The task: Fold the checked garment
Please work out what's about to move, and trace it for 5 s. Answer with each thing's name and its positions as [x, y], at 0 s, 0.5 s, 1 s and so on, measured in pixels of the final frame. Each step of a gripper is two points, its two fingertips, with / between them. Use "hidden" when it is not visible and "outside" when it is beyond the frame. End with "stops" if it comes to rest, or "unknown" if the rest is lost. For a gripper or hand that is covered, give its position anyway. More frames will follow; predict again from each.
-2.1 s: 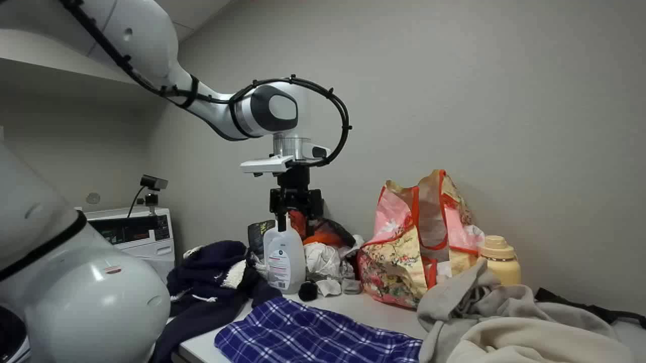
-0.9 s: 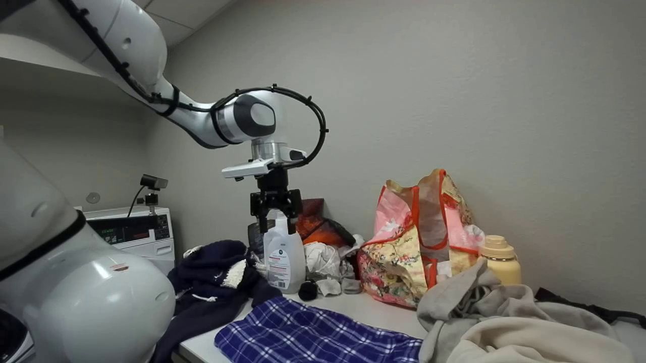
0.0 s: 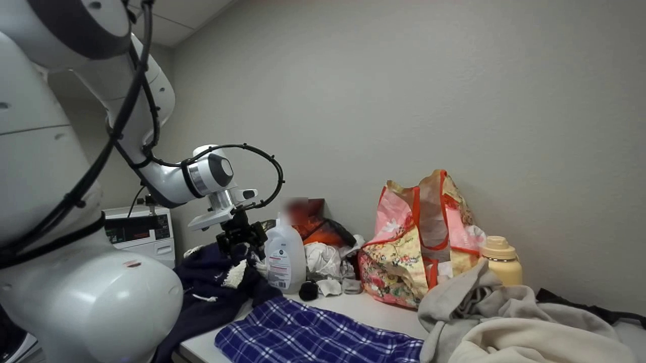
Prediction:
blue checked garment: [309, 338] [309, 338] [309, 338] [309, 338] [309, 338] [309, 338] [311, 337] [315, 336] [316, 333] [318, 331] [324, 329]
gripper: [262, 258]/[238, 264] [268, 283]/[245, 289] [265, 301]/[242, 307] [261, 305]/[237, 312] [262, 314]/[241, 322] [259, 319]/[250, 322] [257, 320]/[256, 321] [275, 313]/[274, 313] [277, 297]/[275, 297] [288, 283]/[287, 283] [313, 283]/[312, 282]

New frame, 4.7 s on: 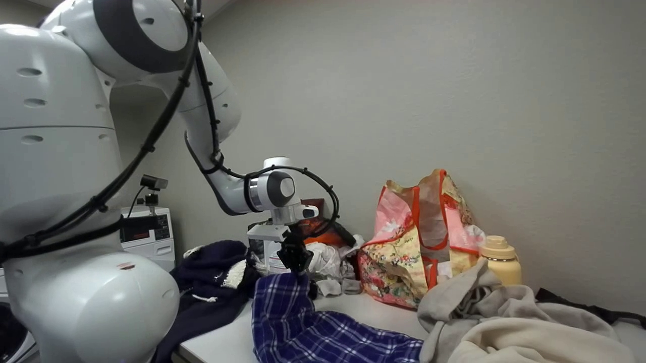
blue checked garment: [321, 330] [326, 329] [331, 328] [336, 328] [338, 329] [339, 330] [353, 333] [363, 337] [365, 341] stops
gripper: [301, 282]/[300, 282] [324, 284]/[322, 284] [349, 291]/[347, 291] [356, 293]/[354, 293] [355, 295]/[354, 295] [367, 303]/[366, 303] [392, 315]/[391, 314] [418, 334]/[416, 334] [426, 361]/[422, 360] outside/[425, 358] [463, 336]/[430, 327]

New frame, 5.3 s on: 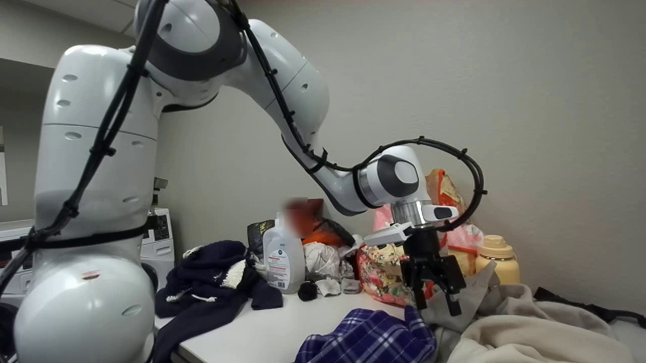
gripper: [456, 315]/[424, 309] [427, 297]/[398, 296] [403, 299]/[375, 299] [393, 314]/[369, 314] [389, 334]/[380, 334] [406, 344]/[405, 344] outside outside [448, 325]/[420, 333] [449, 295]/[420, 305] [419, 298]/[393, 303]

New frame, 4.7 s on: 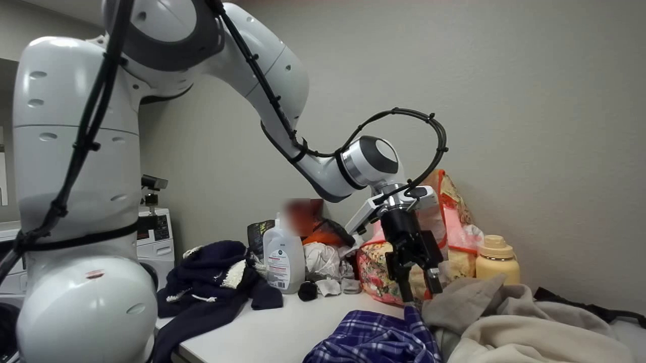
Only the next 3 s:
gripper: [436, 294]/[409, 301] [412, 307]/[386, 312] [415, 342]/[387, 347] outside outside [450, 329]/[416, 342] [433, 291]/[398, 296]

